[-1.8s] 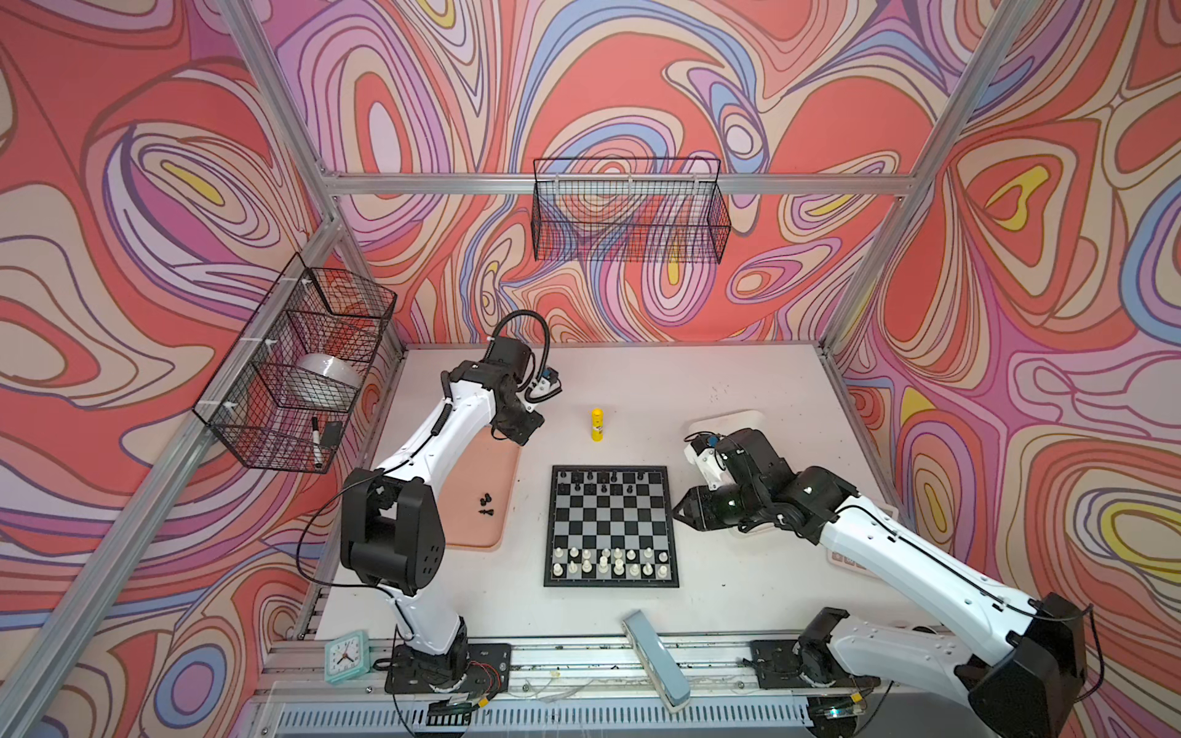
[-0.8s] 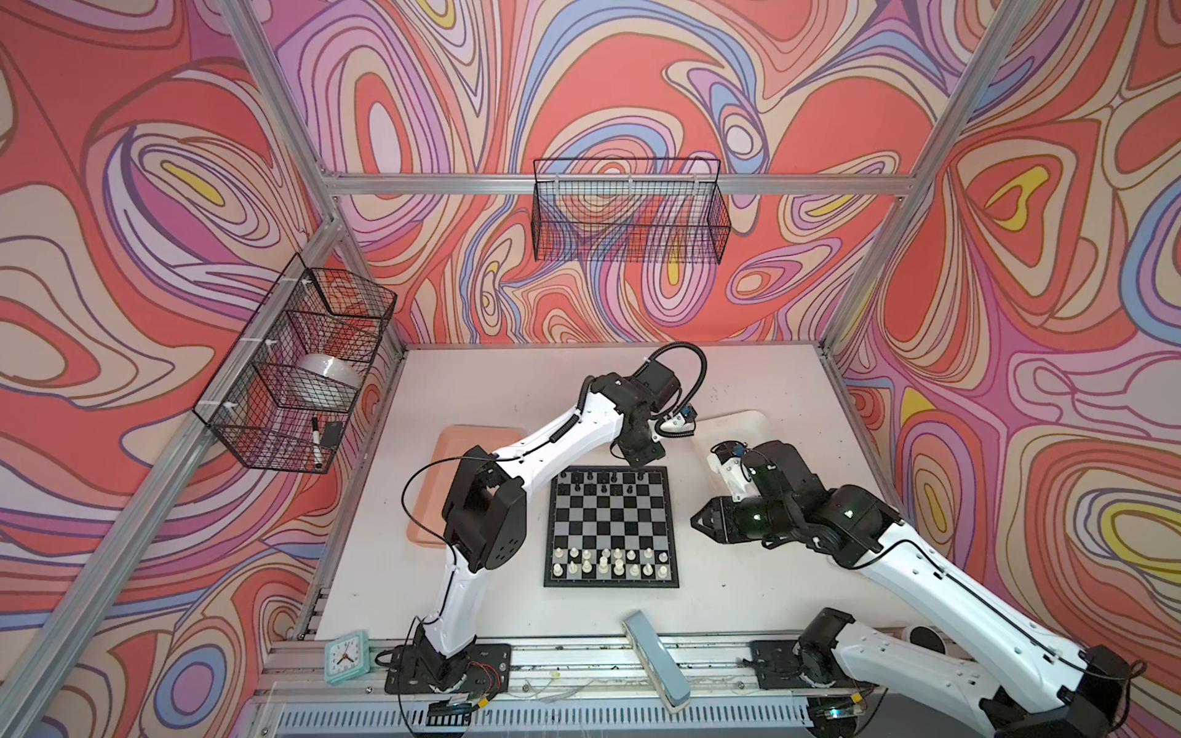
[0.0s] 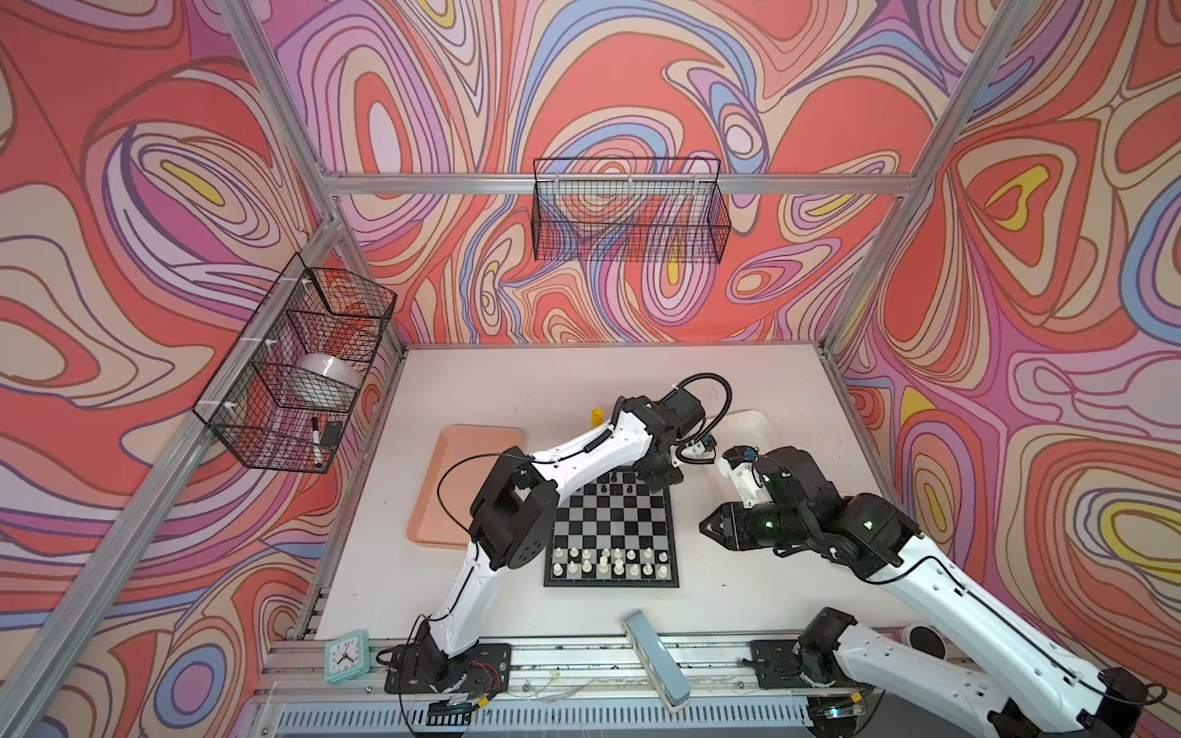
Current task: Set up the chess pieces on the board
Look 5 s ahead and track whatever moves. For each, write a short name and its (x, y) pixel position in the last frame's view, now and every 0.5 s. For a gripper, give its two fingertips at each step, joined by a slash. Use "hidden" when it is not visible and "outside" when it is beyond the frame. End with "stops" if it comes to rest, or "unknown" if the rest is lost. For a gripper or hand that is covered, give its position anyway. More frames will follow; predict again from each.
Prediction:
robot's left gripper: (664, 476)/(665, 477) (662, 478)/(662, 479) (662, 482)/(662, 483) (660, 478)/(664, 487) (660, 479)/(665, 490) (661, 481)/(665, 491) (659, 480)/(665, 496) (661, 476)/(668, 493) (665, 470)/(672, 487) (652, 448)/(661, 469) (548, 444)/(562, 459)
robot's right gripper: (701, 528)/(711, 527) (703, 530)/(713, 529) (703, 531)/(713, 531) (703, 533)/(713, 532) (703, 533)/(713, 532) (703, 533)/(713, 532) (703, 533)/(713, 532) (703, 533)/(713, 532) (702, 505)/(711, 504) (707, 488)/(716, 487) (683, 497)/(693, 496)

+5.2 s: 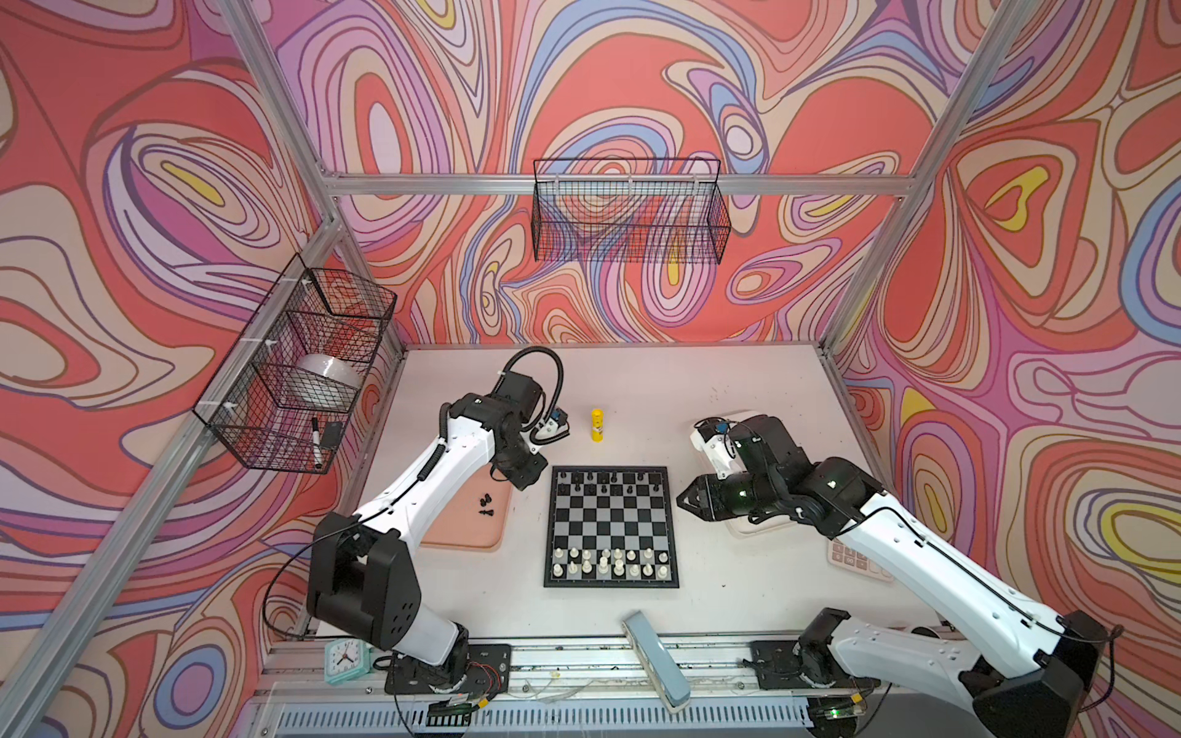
robot's left gripper: (522, 464)/(536, 477) (485, 481)/(497, 489) (486, 482)/(497, 489) (485, 490)/(495, 496) (486, 491)/(494, 496) (489, 493)/(491, 494) (490, 471)/(492, 472) (534, 429)/(537, 431) (620, 421)/(622, 423) (654, 445)/(656, 447) (663, 458)/(665, 461)
robot's right gripper: (678, 501)/(688, 500) (673, 502)/(683, 501) (674, 507)/(684, 506) (674, 509)/(684, 507) (675, 510)/(684, 508) (675, 510)/(685, 508) (676, 509)/(685, 508) (676, 510)/(685, 508) (685, 512)/(694, 511) (694, 518)/(704, 518) (698, 521)/(708, 520)

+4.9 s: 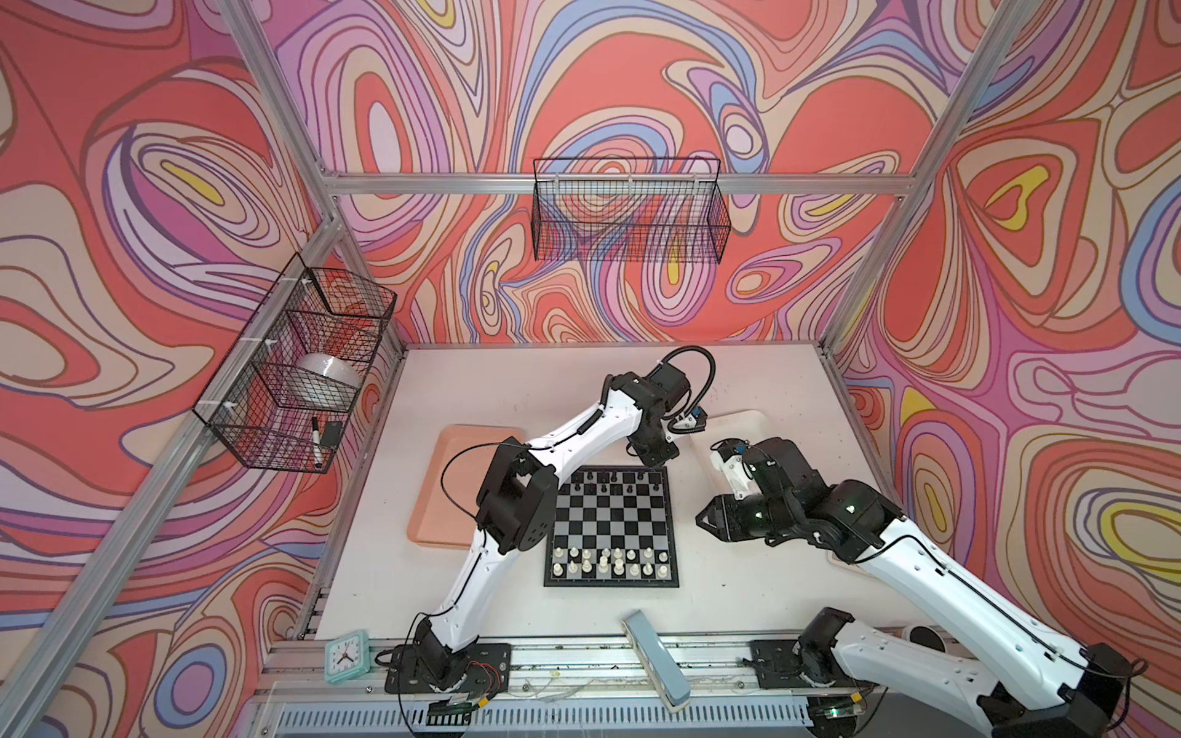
robot's left gripper: (663, 457)/(665, 460) (662, 463)/(664, 466) (661, 468)/(663, 471) (659, 466)/(665, 475) (660, 458)/(668, 469) (646, 442)/(654, 454) (514, 462)/(524, 469) (474, 486)/(483, 490) stops
robot's right gripper: (698, 521)/(708, 520) (698, 521)/(708, 520) (699, 522)/(709, 521) (699, 522)/(709, 521) (699, 522)/(709, 521) (693, 514)/(703, 512) (677, 511)/(687, 510) stops

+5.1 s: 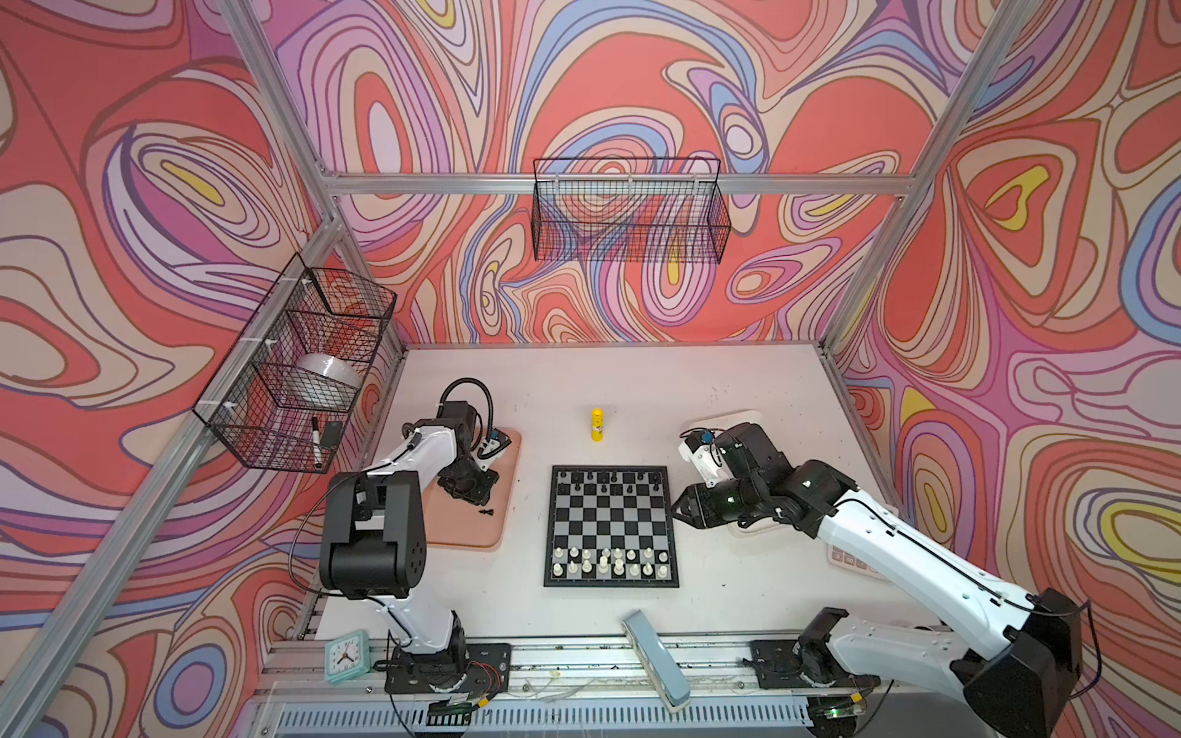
robot's left gripper: (479, 495)/(487, 498) (481, 496)/(485, 498) (481, 496)/(484, 498) (489, 474)/(492, 476) (552, 439)/(554, 442) (609, 440)/(612, 443) (642, 461)/(644, 465) (648, 468)/(650, 471) (650, 480)/(652, 484) stops
robot's right gripper: (671, 512)/(680, 510) (672, 512)/(681, 510) (673, 511)/(682, 509) (673, 512)/(682, 510) (677, 515)/(686, 514) (690, 519)/(700, 518) stops

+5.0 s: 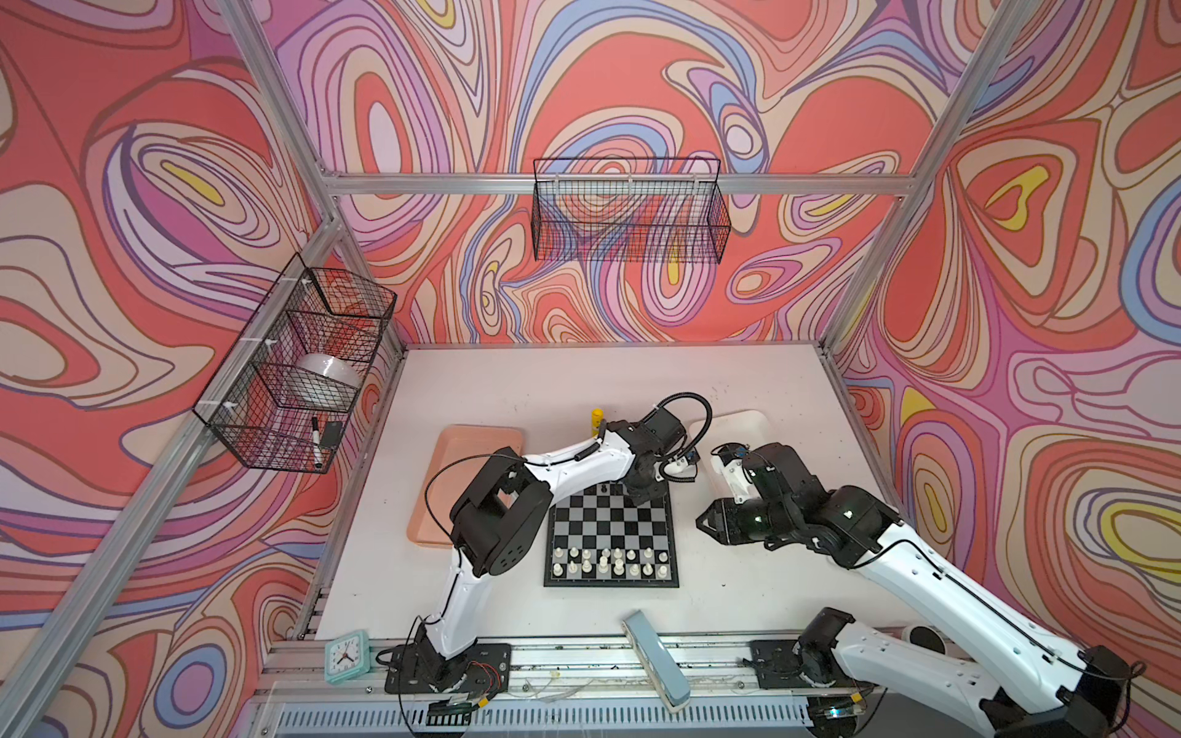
robot's left gripper: (647, 480)/(651, 488) (646, 479)/(651, 489) (650, 471)/(655, 482) (609, 440)/(616, 451) (480, 477)/(488, 482) (465, 504)/(474, 512) (482, 498)/(490, 509) (488, 503)/(492, 515) (479, 500)/(482, 512) stops
robot's right gripper: (698, 523)/(707, 523) (697, 522)/(707, 521) (702, 493)/(712, 491) (707, 490)/(717, 487) (691, 489)/(700, 487) (685, 497)/(694, 495) stops

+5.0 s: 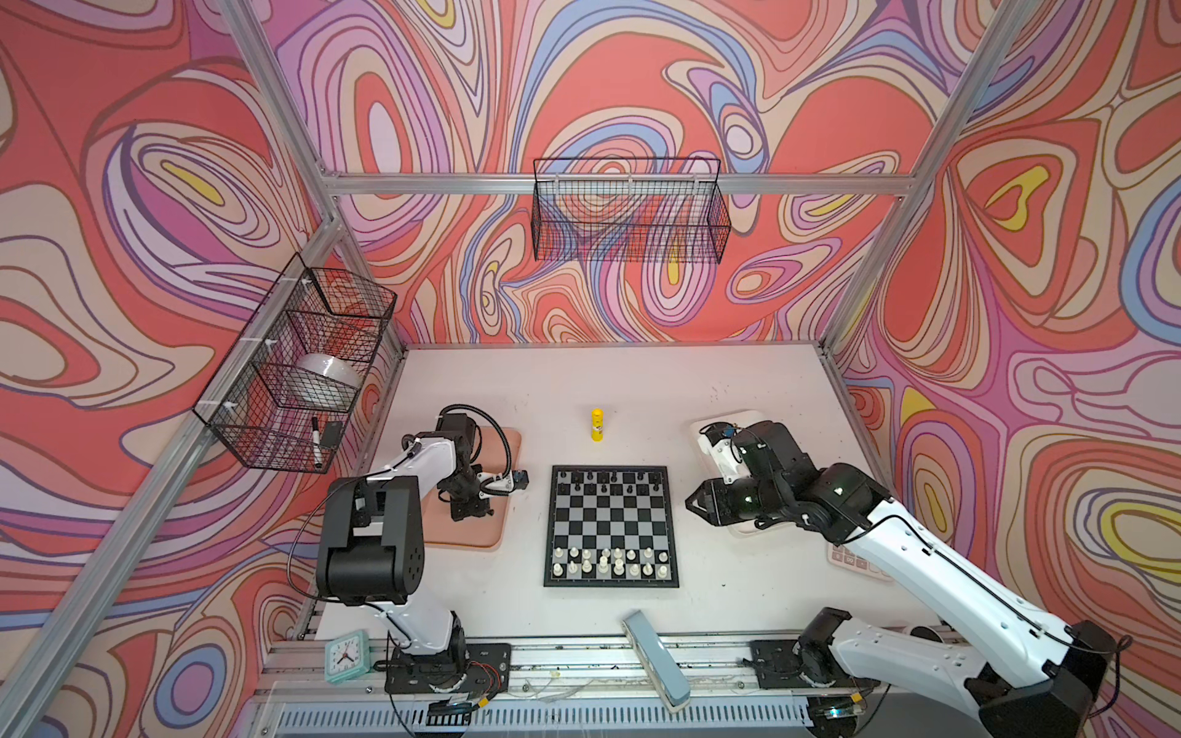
black chess piece: (487, 511) (487, 511) (489, 504) (493, 485) (506, 454) (530, 448) (551, 452) (567, 455) stops
robot's left gripper: (482, 507)/(483, 513) (482, 510)/(483, 511) (481, 503)/(481, 504) (487, 487)/(487, 487) (500, 458)/(500, 458) (526, 451)/(526, 451) (556, 452)/(556, 452) (563, 455)/(563, 455) stops
robot's right gripper: (687, 504)/(697, 502) (687, 504)/(696, 503) (677, 506)/(686, 505) (648, 495)/(656, 494) (607, 473)/(613, 473) (585, 460)/(590, 461) (575, 456)/(579, 458) stops

